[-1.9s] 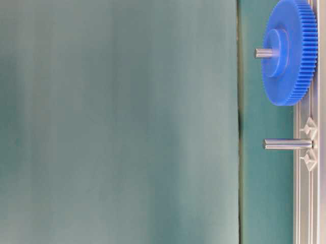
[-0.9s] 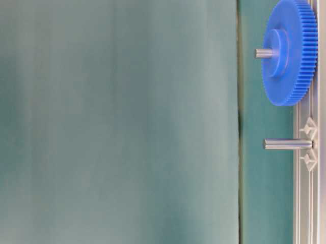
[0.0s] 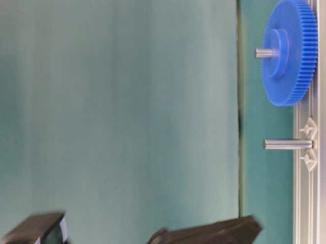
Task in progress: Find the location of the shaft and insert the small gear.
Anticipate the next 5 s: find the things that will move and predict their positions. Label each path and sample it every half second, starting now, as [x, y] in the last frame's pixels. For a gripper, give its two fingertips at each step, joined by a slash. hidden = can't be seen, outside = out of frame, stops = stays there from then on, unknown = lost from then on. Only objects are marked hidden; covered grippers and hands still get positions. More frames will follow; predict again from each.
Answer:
robot's left gripper: [230, 225]/[231, 227] [290, 194]/[293, 196] outside outside outside outside outside outside outside outside outside

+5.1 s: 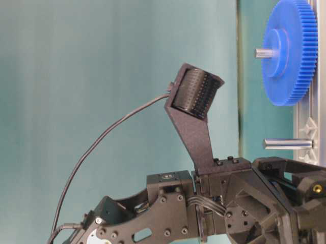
small blue gear: hidden hidden hidden hidden hidden [217, 151] [206, 148] [207, 147] [225, 146] [249, 146] [263, 148]
robot's left gripper: outside outside outside [294, 155]/[325, 166] [226, 145]/[241, 154] [186, 142]/[194, 150] [179, 140]/[185, 146] [179, 140]/[185, 146] [197, 137]/[207, 145] [218, 134]/[231, 141] [237, 137]/[253, 144]

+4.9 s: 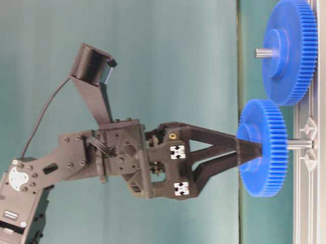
small blue gear: [263, 148] [263, 147] [263, 145] [263, 145] [264, 145] [287, 144] stops
robot's left gripper: [234, 137]/[250, 144] [240, 137]/[257, 144] [238, 140]/[254, 147] [238, 140]/[254, 147] [237, 140]/[253, 147] [230, 136]/[251, 146] [231, 137]/[252, 146] [200, 131]/[215, 139] [167, 136]/[174, 144] [159, 139]/[164, 147] [159, 140]/[164, 145]

